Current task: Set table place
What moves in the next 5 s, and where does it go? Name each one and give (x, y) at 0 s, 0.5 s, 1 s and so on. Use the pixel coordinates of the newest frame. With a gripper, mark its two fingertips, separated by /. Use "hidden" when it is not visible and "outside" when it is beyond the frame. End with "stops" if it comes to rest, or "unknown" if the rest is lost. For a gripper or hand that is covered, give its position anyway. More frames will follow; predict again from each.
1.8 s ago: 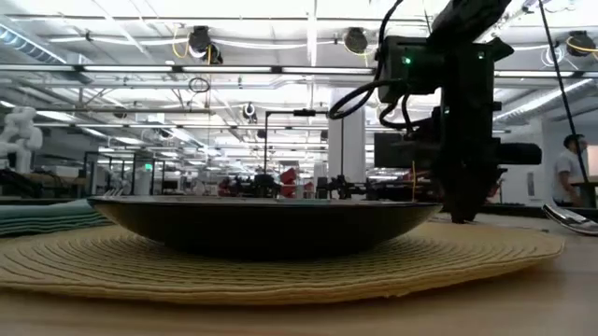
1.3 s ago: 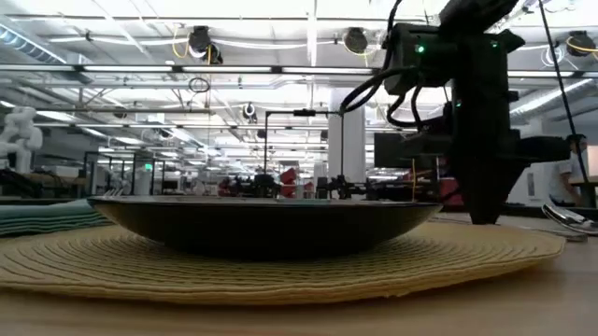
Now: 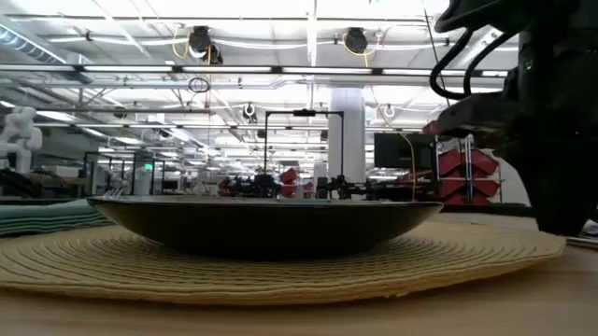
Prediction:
right gripper: (551, 234)/(568, 236) (543, 232)/(575, 236) (535, 225)/(565, 227) (528, 217)/(555, 218) (513, 101)/(531, 109) outside outside outside outside outside (546, 54)/(566, 63)

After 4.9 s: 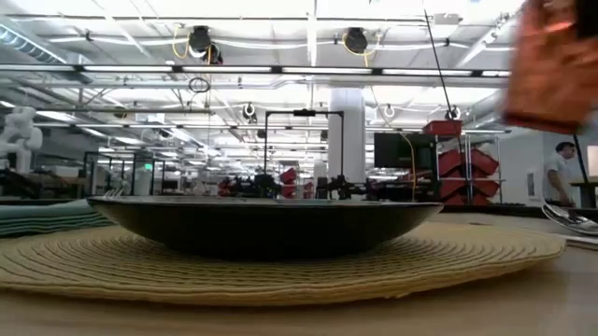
orange textured cup: (553, 63) (432, 111) (405, 150) (416, 167) (415, 177) (411, 181) (406, 181) stops
left gripper: outside (154, 9)/(159, 3) (181, 15)/(186, 9) (202, 49)/(207, 42) (210, 54)/(215, 48) (210, 54)/(216, 48) (211, 55)/(217, 48) (206, 46)/(211, 39) (190, 21)/(192, 12) (172, 52)/(174, 44) (167, 86)/(168, 77)
right gripper: (572, 42)/(594, 51) (443, 104)/(454, 112) (414, 141)/(422, 147) (426, 157)/(434, 162) (422, 165)/(430, 169) (415, 162)/(424, 165) (409, 131)/(418, 135) (438, 74)/(447, 79) (492, 16)/(501, 17) (471, 39)/(497, 15) (471, 71)/(495, 48)

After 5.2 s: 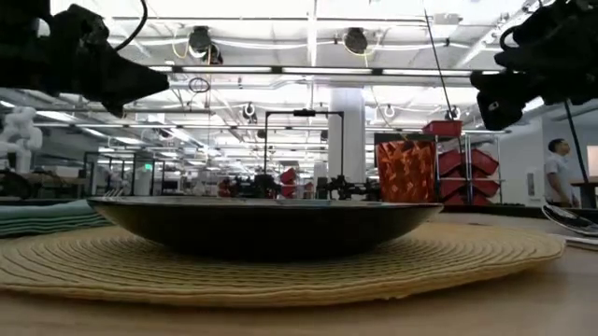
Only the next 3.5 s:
left gripper: (166, 86)/(167, 77) (156, 120)/(159, 115) (151, 137)/(154, 133) (149, 142)/(153, 138) stops
right gripper: (471, 79)/(495, 58) (475, 118)/(486, 115) (479, 133)/(484, 138) stops

